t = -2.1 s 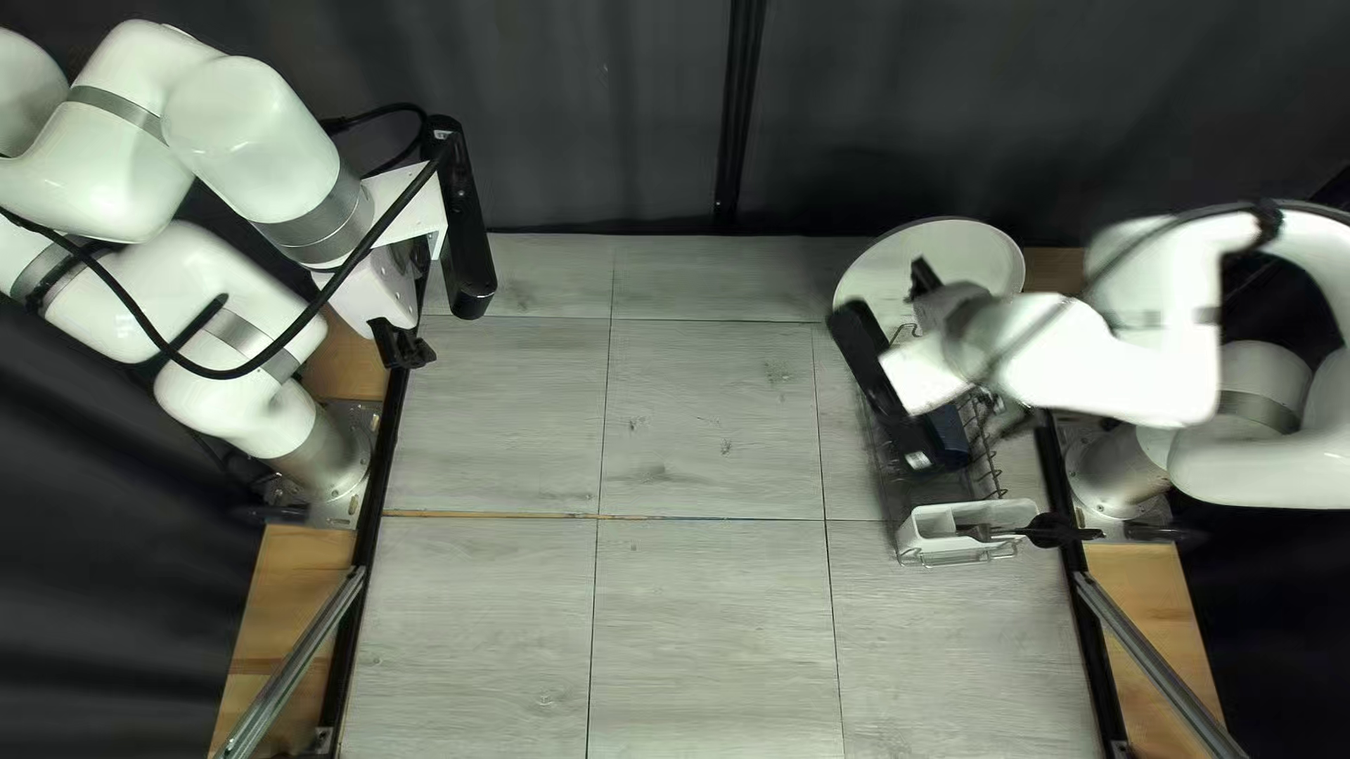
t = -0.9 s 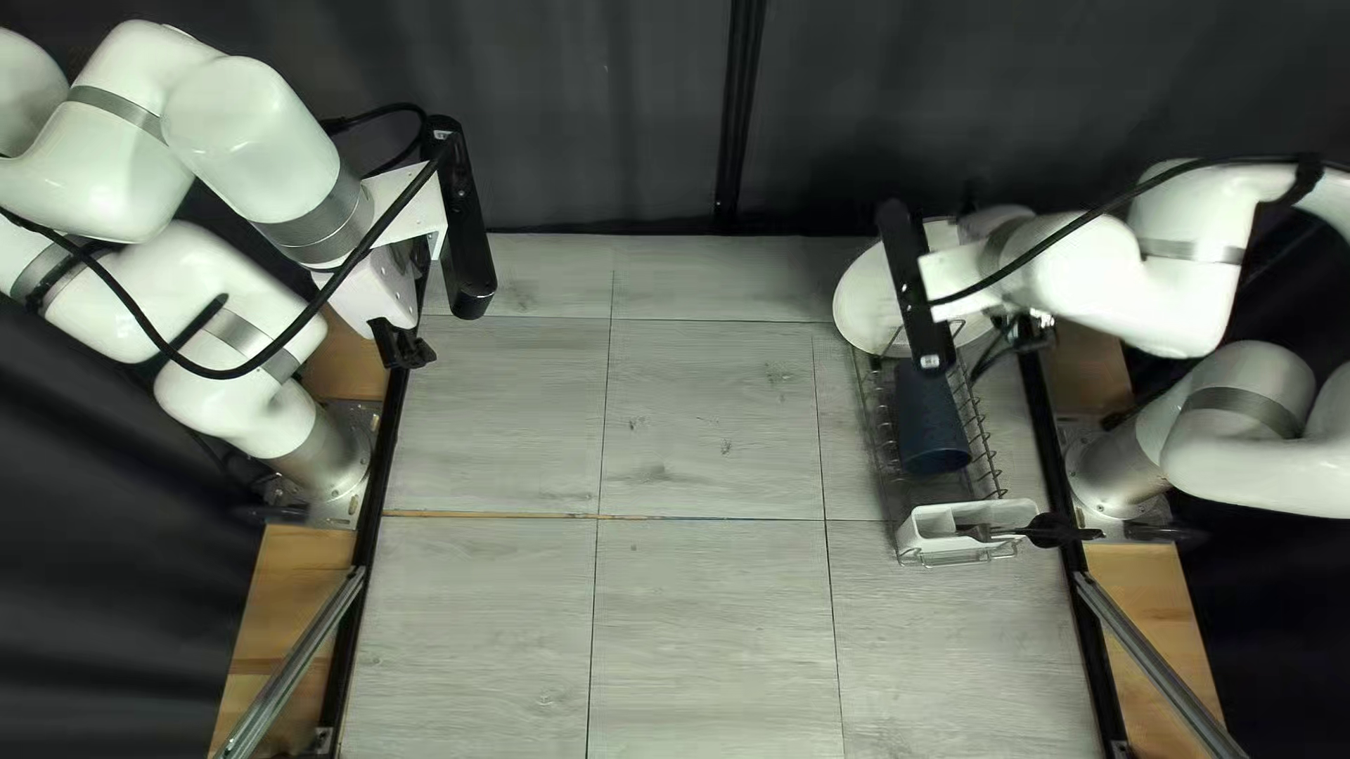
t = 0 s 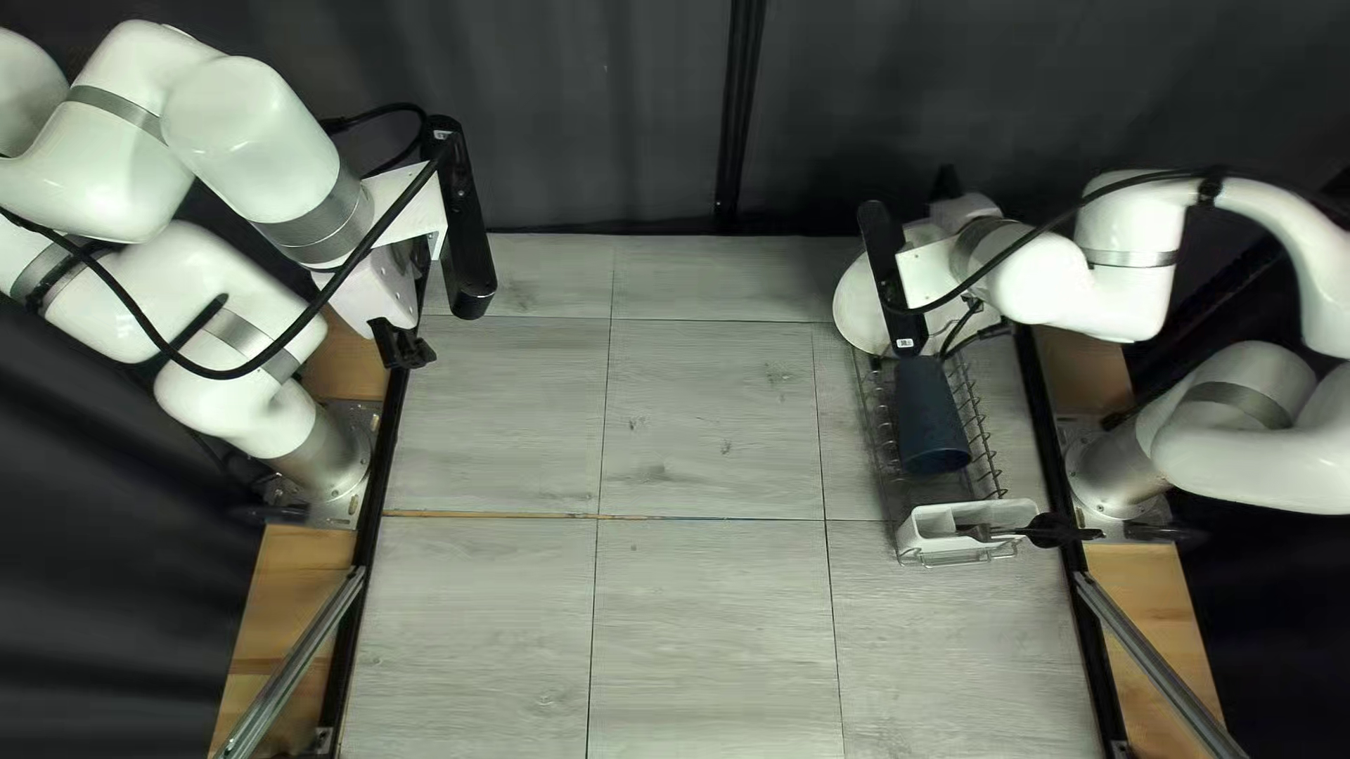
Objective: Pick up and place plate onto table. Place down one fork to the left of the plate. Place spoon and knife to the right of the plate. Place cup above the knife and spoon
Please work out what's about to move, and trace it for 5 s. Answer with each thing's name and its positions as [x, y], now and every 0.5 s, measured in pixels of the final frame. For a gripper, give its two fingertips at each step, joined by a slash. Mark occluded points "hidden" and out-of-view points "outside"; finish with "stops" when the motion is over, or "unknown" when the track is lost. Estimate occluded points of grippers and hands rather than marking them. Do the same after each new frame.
white plate: [928, 289] [928, 289] [912, 287] [897, 285] [882, 282] [811, 342] [745, 398] [698, 453] [675, 500] [670, 530] [667, 536]
robot's right gripper: [948, 262]/[932, 192] [938, 214]/[938, 214] [953, 146]/[953, 146] [896, 136]/[896, 136] [871, 181]/[871, 181] [799, 253]/[799, 253] [764, 302]/[764, 302] [709, 361]/[709, 361] [685, 406]/[685, 406] [675, 440]/[675, 440] [669, 465]/[669, 409]

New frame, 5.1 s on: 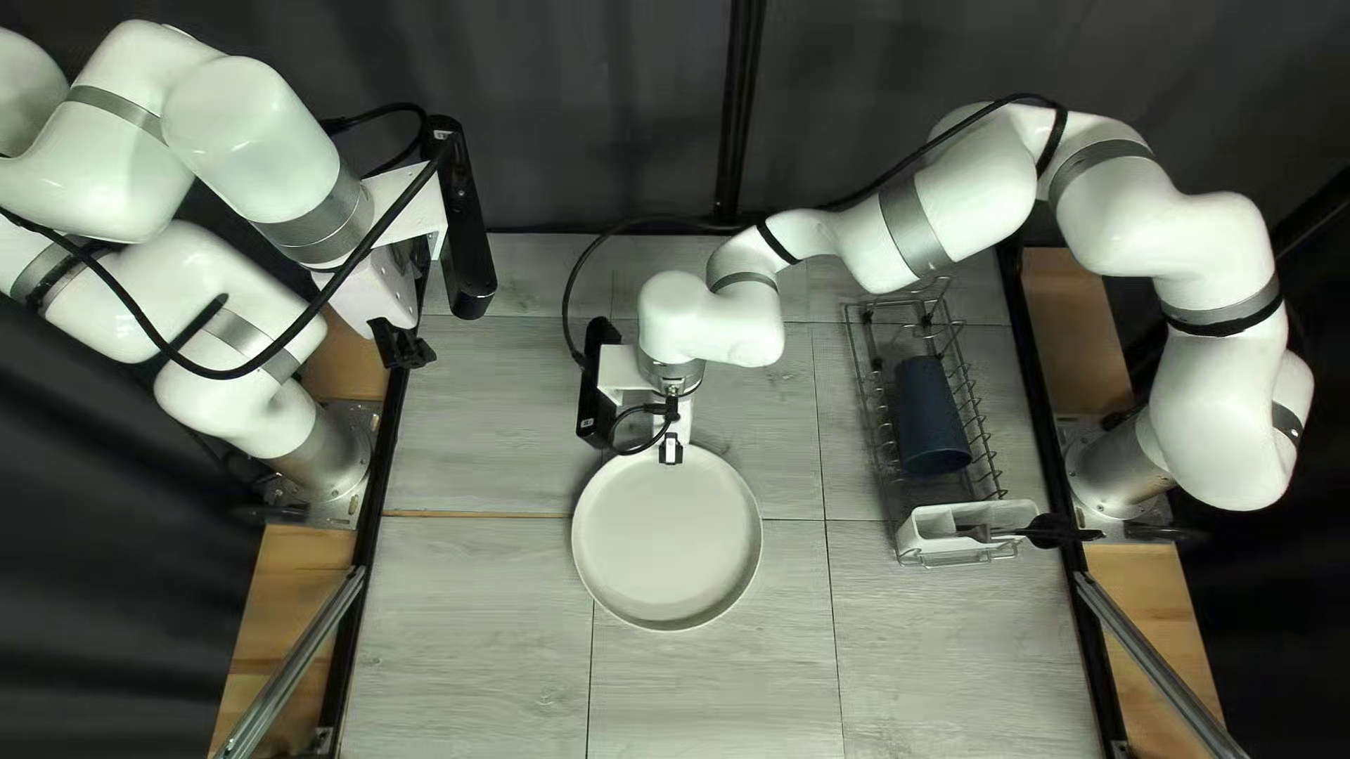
robot's right gripper: [668, 463]/[669, 407] [725, 413]/[721, 349] [830, 436]/[827, 364] [922, 489]/[922, 409] [979, 536]/[986, 454] [983, 542]/[985, 459] [1021, 580]/[1015, 497] [1014, 585]/[1005, 504] [1008, 574]/[1000, 494] [1003, 533]/[1003, 532] [1022, 526]/[1022, 526]

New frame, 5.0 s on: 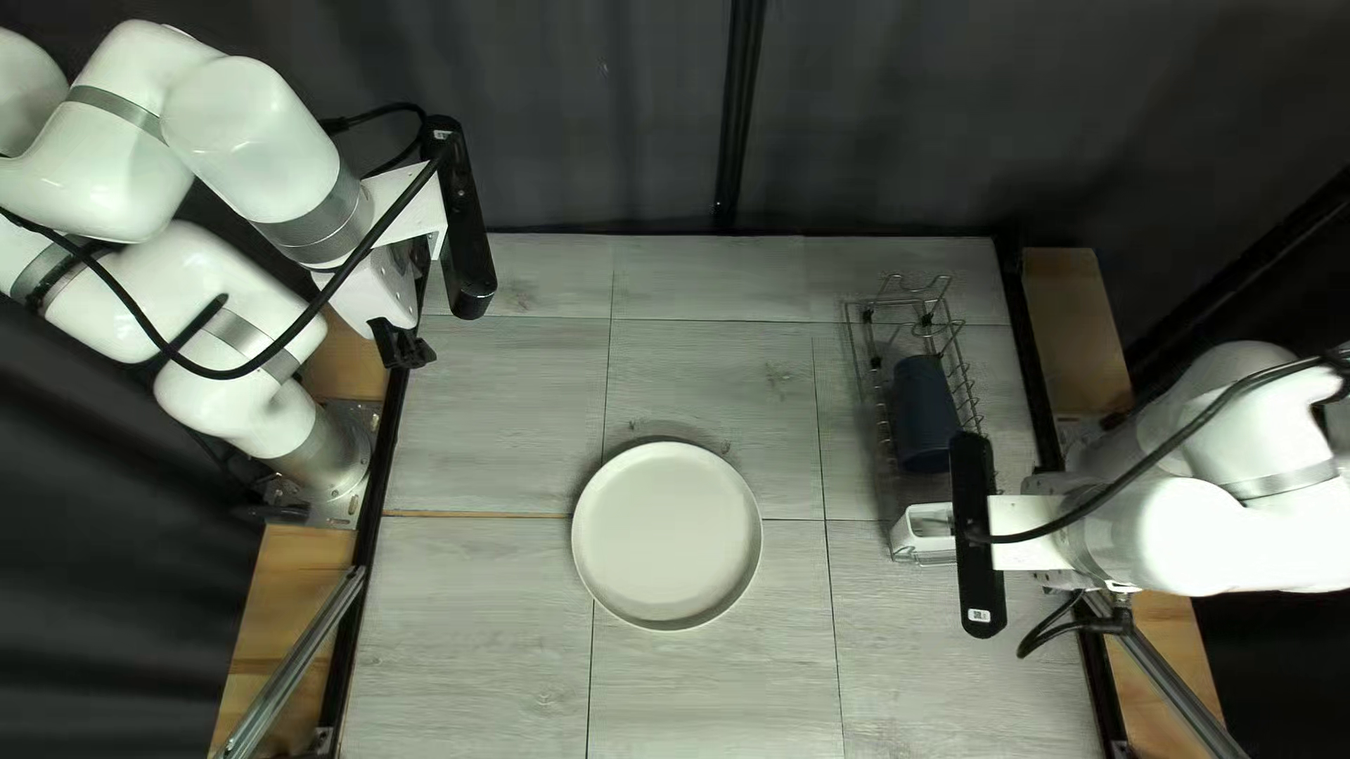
robot's left gripper: [403, 276]/[416, 356] [403, 276]/[416, 356] [403, 276]/[416, 356] [403, 276]/[416, 356] [403, 276]/[416, 356] [405, 279]/[418, 358] [530, 349]/[536, 433] [586, 379]/[584, 460] [657, 412]/[660, 491] [687, 409]/[693, 486] [703, 407]/[711, 483]
robot's right gripper: [1023, 525]/[1023, 525] [1016, 489]/[1016, 489] [886, 448]/[886, 448] [818, 415]/[818, 415] stops

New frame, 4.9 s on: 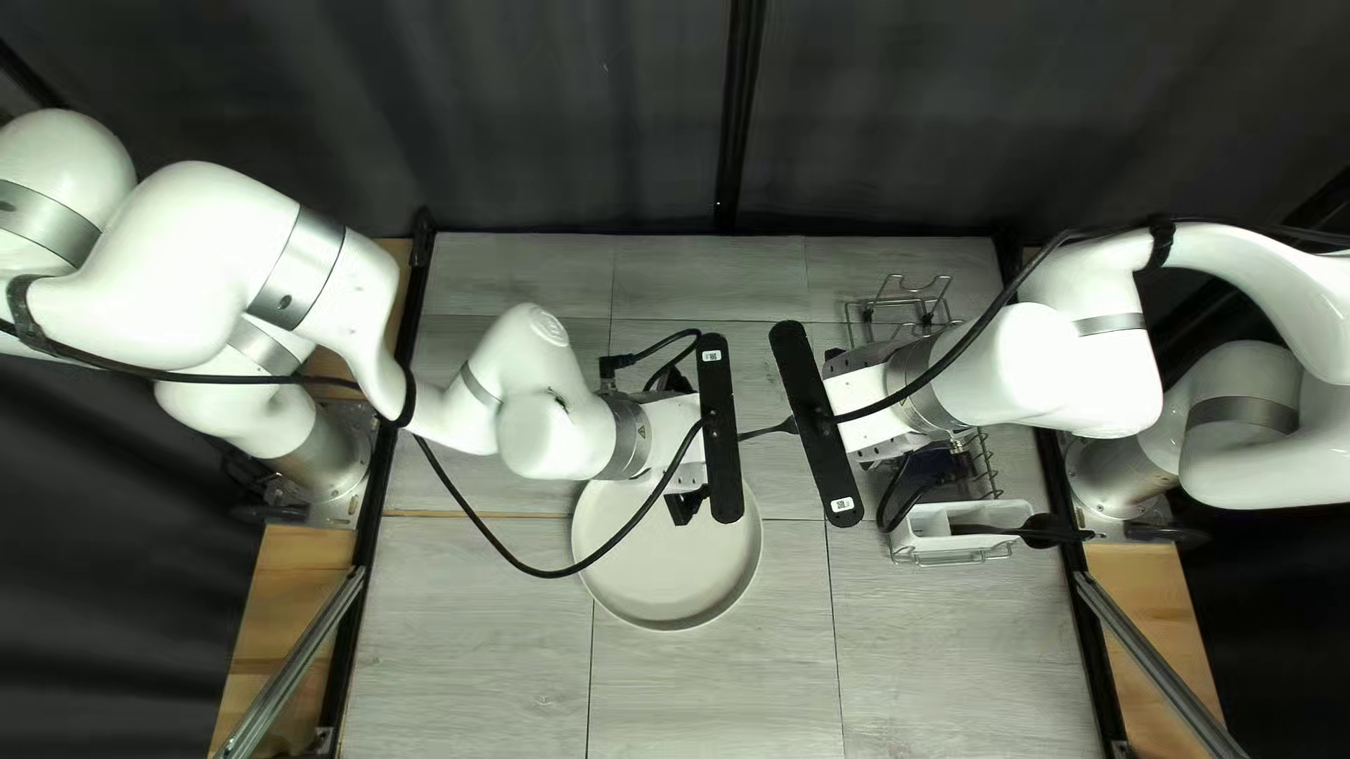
black fork: [766, 432] [766, 432] [766, 432] [763, 432] [726, 429] [664, 427] [628, 433] [602, 446] [576, 475] [551, 502] [531, 520]
robot's left gripper: [701, 408]/[708, 484] [706, 407]/[714, 483] [716, 445]/[716, 445] [716, 445]/[716, 445] [683, 439]/[683, 439] [589, 448]/[589, 448] [579, 463]/[579, 463] [557, 498]/[557, 498] [536, 556]/[536, 556] [527, 566]/[527, 566] [516, 578]/[516, 578]
robot's right gripper: [818, 415]/[818, 415] [818, 415]/[818, 415] [818, 415]/[818, 415] [835, 450]/[811, 378] stops

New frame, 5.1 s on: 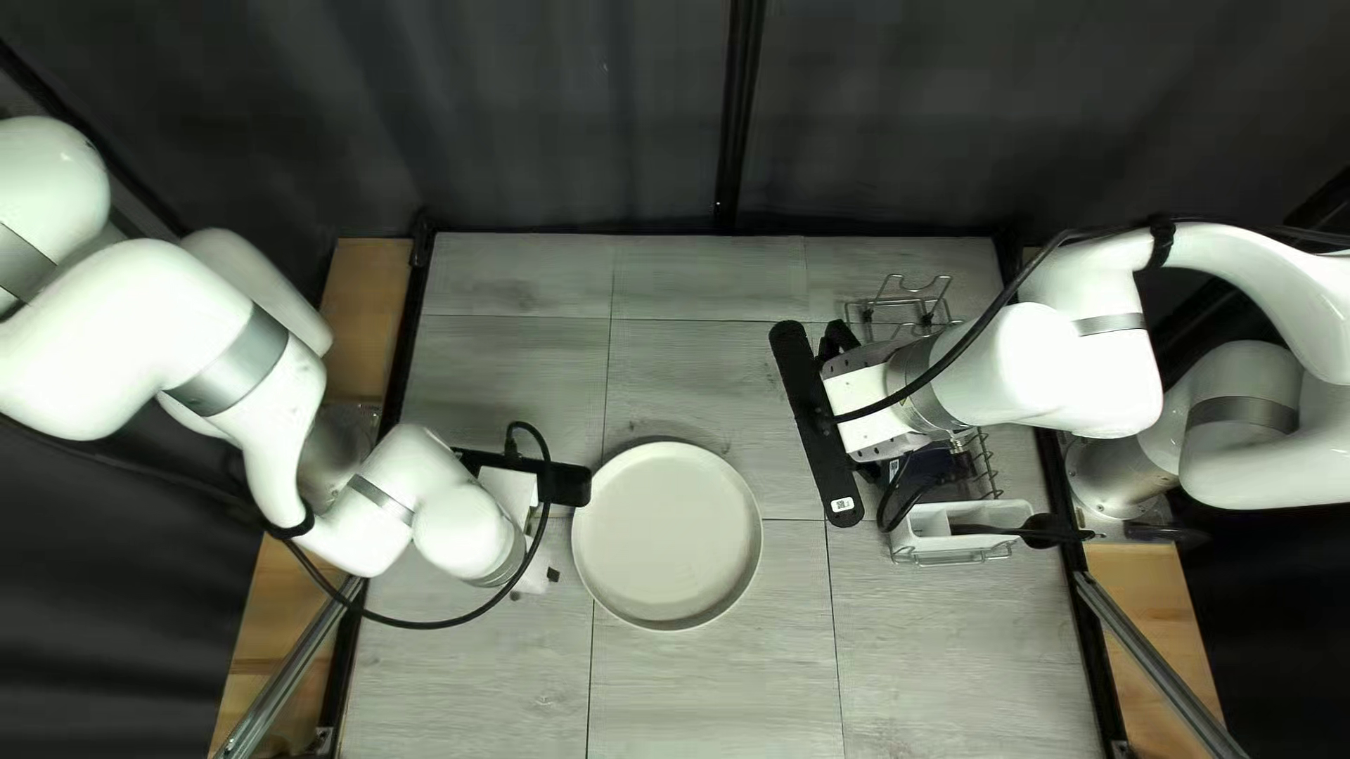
robot's left gripper: [517, 579]/[517, 579] [516, 580]/[517, 580] [490, 576]/[535, 581] [482, 566]/[551, 576] [466, 517]/[539, 537] [455, 461]/[524, 490] [395, 320]/[444, 380] [371, 286]/[416, 352] stops
robot's right gripper: [837, 454]/[810, 373] [837, 454]/[810, 373] [837, 454]/[810, 373] [837, 454]/[810, 373] [837, 454]/[810, 373] [837, 454]/[810, 373] [837, 454]/[810, 373] [837, 454]/[810, 373] [837, 454]/[810, 373] [894, 467]/[865, 386] [1026, 542]/[993, 455]

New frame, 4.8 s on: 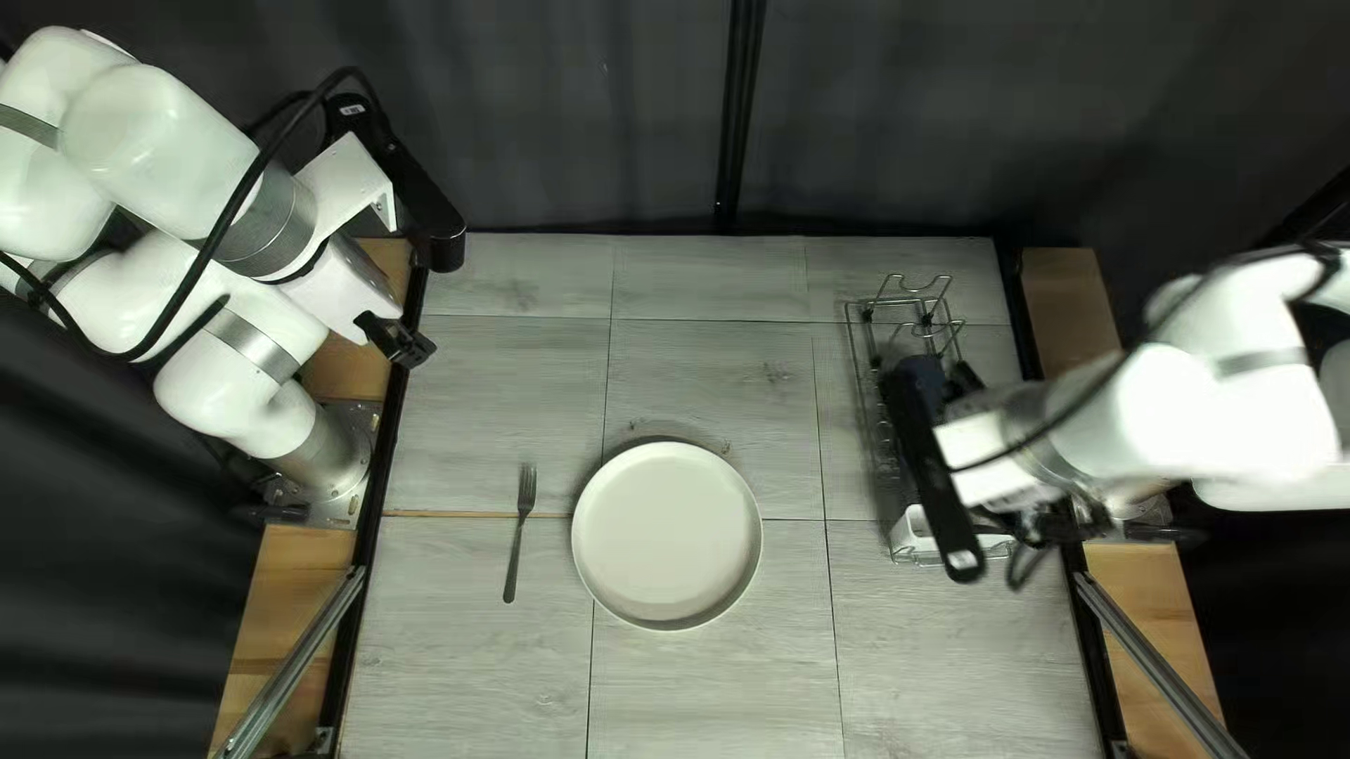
black knife: [1082, 531] [1082, 531] [1082, 531] [1082, 531] [1080, 509] [1063, 484] [993, 474] [928, 473] [862, 473] [842, 472] [842, 472]
robot's right gripper: [978, 504]/[945, 420] [1083, 577]/[1050, 489] [1103, 593]/[1071, 512] [1082, 537]/[1082, 537] [1115, 535]/[1115, 535] [1140, 489]/[1140, 489] [1019, 479]/[1019, 479] [923, 489]/[923, 489] [905, 493]/[905, 493] stops

